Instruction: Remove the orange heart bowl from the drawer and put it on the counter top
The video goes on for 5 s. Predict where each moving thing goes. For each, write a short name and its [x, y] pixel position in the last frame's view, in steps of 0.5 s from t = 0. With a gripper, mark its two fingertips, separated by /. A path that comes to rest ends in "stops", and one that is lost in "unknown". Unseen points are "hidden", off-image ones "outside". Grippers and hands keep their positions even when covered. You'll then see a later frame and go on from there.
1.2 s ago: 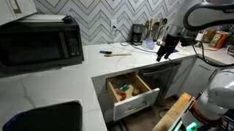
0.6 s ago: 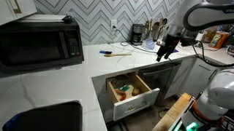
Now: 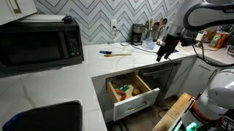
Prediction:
gripper: [165, 59]/[158, 61] [165, 59]/[158, 61] [165, 59]/[158, 61] [160, 65]/[152, 68] [145, 74]/[136, 77] [138, 84]/[129, 88] [137, 83]/[129, 86] [137, 87]/[129, 91] [134, 90]/[126, 94] [130, 89]/[123, 94] [128, 92]/[123, 96]

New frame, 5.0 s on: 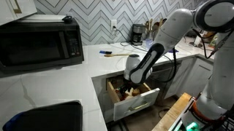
orange heart bowl: [120, 95] [120, 95] [120, 94] [121, 88] [125, 74] [128, 64] [131, 54] [136, 48] [140, 48] [141, 51] [141, 53]
gripper: [128, 92]/[123, 96] [124, 93]/[121, 95] [124, 92]/[123, 93] [126, 87]/[125, 87] [130, 74]/[129, 74] [135, 59]/[133, 59] [135, 56]/[133, 56] [144, 47]/[142, 47] [147, 49]/[145, 49] [147, 53]/[146, 53] [146, 55]/[145, 55]

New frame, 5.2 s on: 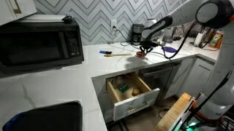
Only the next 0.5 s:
gripper: [146, 55]/[144, 55] [147, 51]/[141, 50]

